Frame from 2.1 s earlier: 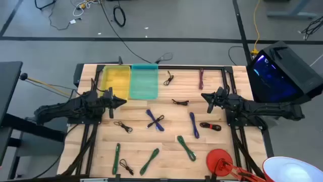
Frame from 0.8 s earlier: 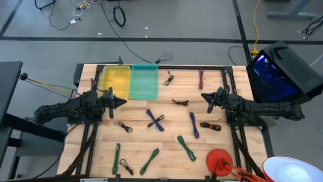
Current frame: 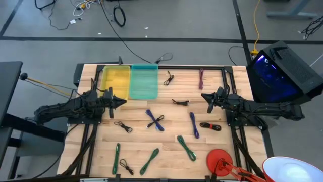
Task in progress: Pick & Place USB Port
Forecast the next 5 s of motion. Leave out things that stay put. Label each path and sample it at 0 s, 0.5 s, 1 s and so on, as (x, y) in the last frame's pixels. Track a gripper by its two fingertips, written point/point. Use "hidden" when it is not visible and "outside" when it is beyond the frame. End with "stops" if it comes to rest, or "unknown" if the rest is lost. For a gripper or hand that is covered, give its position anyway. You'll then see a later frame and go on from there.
robot's left gripper: (127, 101)/(127, 102) (127, 101)/(127, 101) (126, 98)/(127, 99) (123, 114)/(123, 114) (125, 125)/(125, 125) (127, 124)/(125, 129) (123, 122)/(121, 128) (125, 123)/(123, 129) (126, 124)/(126, 124) (134, 108)/(134, 109) (112, 77)/(112, 78)

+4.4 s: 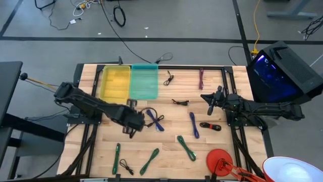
black USB cable: hidden hidden (108, 88) hidden (110, 82) stops
robot's left gripper: (134, 113)/(134, 114) (115, 80)/(116, 81) (110, 74)/(110, 74) (111, 76)/(112, 76) (109, 78)/(110, 78) (108, 76)/(113, 77) (117, 72)/(121, 74) (130, 82)/(130, 87) (133, 96)/(132, 101) (134, 98)/(133, 104) (134, 99)/(133, 105)
robot's right gripper: (200, 96)/(201, 95) (200, 93)/(201, 93) (205, 86)/(205, 86) (203, 97)/(203, 97) (198, 99)/(198, 99) (198, 94)/(198, 94) (191, 80)/(192, 79) (168, 83)/(171, 77) (169, 81)/(171, 73) (171, 87)/(171, 80) (168, 87)/(169, 79)

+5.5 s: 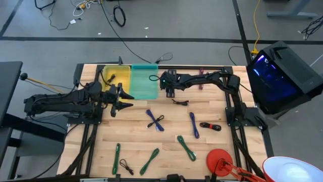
black USB cable: hidden hidden hidden hidden hidden (164, 70) (154, 82) (147, 92) (145, 95) (143, 96) (142, 96)
robot's left gripper: (134, 99)/(133, 105) (134, 99)/(133, 105) (134, 99)/(133, 105) (134, 99)/(133, 105) (134, 99)/(133, 105) (134, 98)/(134, 104) (137, 92)/(136, 98) (143, 95)/(141, 101) (141, 94)/(139, 99) (143, 92)/(140, 97) (145, 94)/(141, 98)
robot's right gripper: (167, 87)/(168, 80) (168, 89)/(169, 82) (167, 86)/(168, 82) (167, 85)/(167, 85) (166, 85)/(166, 85) (169, 72)/(169, 72) (155, 90)/(155, 90) (153, 103)/(153, 103) (149, 105)/(149, 105) (145, 105)/(145, 105) (145, 104)/(145, 104)

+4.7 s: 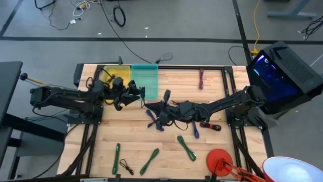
black USB cable: (142, 96) (142, 95) (142, 93) (141, 89) (124, 85) (115, 85) (117, 88) hidden hidden hidden hidden
robot's left gripper: (144, 92)/(141, 97) (146, 95)/(142, 99) (146, 95)/(146, 95) (144, 90)/(144, 90) (123, 86)/(123, 86) (112, 86)/(113, 86) (113, 82)/(118, 84) (134, 86)/(135, 90) (135, 92)/(135, 97) stops
robot's right gripper: (145, 104)/(145, 104) (145, 102)/(145, 102) (146, 102)/(146, 101) (160, 100)/(162, 96) (169, 102)/(171, 98) (168, 103)/(170, 98) (169, 100)/(172, 95) (184, 82)/(187, 80) (193, 75)/(197, 73) (199, 84)/(203, 83) (200, 84)/(201, 84)

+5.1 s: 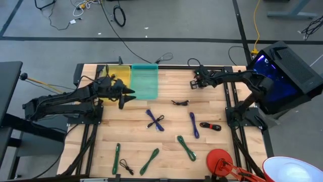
maroon cable bundle: (201, 79) (186, 81) (170, 84) (157, 86) (156, 87) (155, 88) (152, 86) (143, 81) (139, 78) (141, 79) (142, 80)
robot's left gripper: (135, 92)/(136, 97) (137, 86)/(138, 91) (142, 85)/(142, 91) (147, 83)/(147, 89) (156, 84)/(155, 91) (159, 86)/(159, 87) (152, 79)/(152, 79) (141, 72)/(141, 72) (141, 77)/(142, 77) (143, 73)/(146, 75) (142, 71)/(146, 73)
robot's right gripper: (198, 84)/(198, 84) (172, 77)/(172, 77) (162, 88)/(162, 87) (159, 93)/(159, 92) (157, 95)/(158, 94) (157, 95)/(157, 94) (158, 93)/(160, 89) stops

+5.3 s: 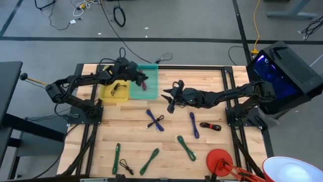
small black USB cable: (180, 103) (180, 103) (180, 103) hidden hidden hidden hidden hidden (155, 89) (155, 87) (154, 84)
robot's left gripper: (146, 76)/(148, 79) (147, 97)/(147, 101) (147, 107)/(146, 112) (146, 108)/(146, 113) (146, 108)/(146, 113) (147, 107)/(147, 112) (155, 97)/(154, 103) (158, 85)/(158, 92) (158, 88)/(157, 95) (158, 89)/(158, 92) (158, 88)/(158, 90)
robot's right gripper: (161, 94)/(163, 90) (172, 97)/(173, 93) (174, 107)/(174, 103) (174, 105)/(176, 99) (175, 106)/(176, 100) (175, 101)/(175, 100) (160, 86)/(160, 86) (156, 88)/(156, 88) (153, 88)/(153, 88) (153, 82)/(153, 82) (154, 78)/(154, 78)

